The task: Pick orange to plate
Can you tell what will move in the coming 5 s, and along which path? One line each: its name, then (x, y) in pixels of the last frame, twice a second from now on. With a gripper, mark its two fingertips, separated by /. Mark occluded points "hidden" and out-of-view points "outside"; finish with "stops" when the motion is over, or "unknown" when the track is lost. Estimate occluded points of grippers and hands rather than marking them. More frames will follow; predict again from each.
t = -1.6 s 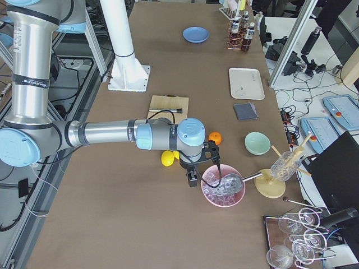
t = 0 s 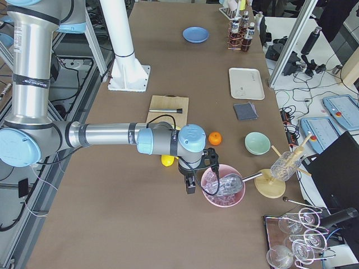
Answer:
blue plate: (196, 35) (196, 35) (196, 35) (196, 35) (196, 35) (196, 35) (196, 35) (195, 36) (196, 37) (200, 40) (202, 45)
left gripper: (191, 193)/(191, 190) (192, 193)/(192, 190) (194, 193)/(194, 190) (196, 193)/(196, 190) (195, 194)/(195, 190) (196, 187)/(196, 184) (198, 183)/(198, 179) (199, 181)/(199, 178) (202, 174)/(201, 170) (208, 156)/(208, 153) (215, 140)/(215, 136)
right gripper: outside outside outside outside outside outside (199, 22)/(199, 19) (200, 27)/(200, 25) (200, 32)/(200, 30) (200, 34)/(200, 33) (200, 38)/(200, 36)

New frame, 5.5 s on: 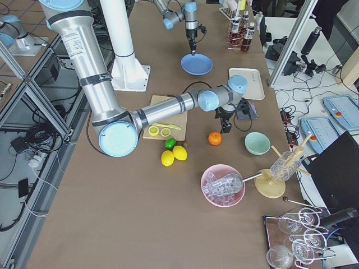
blue plate: (196, 64) (193, 70) (190, 75) (191, 78) stops
orange: (215, 138) (215, 138) (214, 136) (215, 129) (206, 101) (189, 77) stops
left gripper: (225, 133)/(226, 127) (222, 139)/(221, 131) (220, 141)/(217, 133) (220, 134)/(218, 126) (209, 106)/(208, 99) (189, 81)/(189, 74) (189, 82)/(189, 74) (189, 82)/(190, 75) (195, 88)/(196, 82) (201, 94)/(202, 89) (206, 120)/(207, 117)
right gripper: (193, 55)/(193, 53) (189, 62)/(189, 60) (187, 66)/(187, 64) (189, 66)/(188, 63) (194, 58)/(193, 56) (199, 48)/(199, 46) (200, 46)/(200, 44) (201, 44)/(201, 42) (203, 38)/(202, 35) (204, 30)/(204, 28) (205, 26)/(205, 24)

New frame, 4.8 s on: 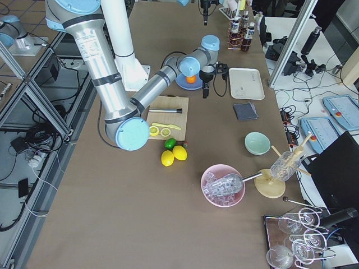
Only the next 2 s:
left gripper: (205, 98)/(206, 94) (208, 156)/(208, 153) (205, 171)/(205, 167) (202, 178)/(202, 175) (199, 186)/(199, 183)

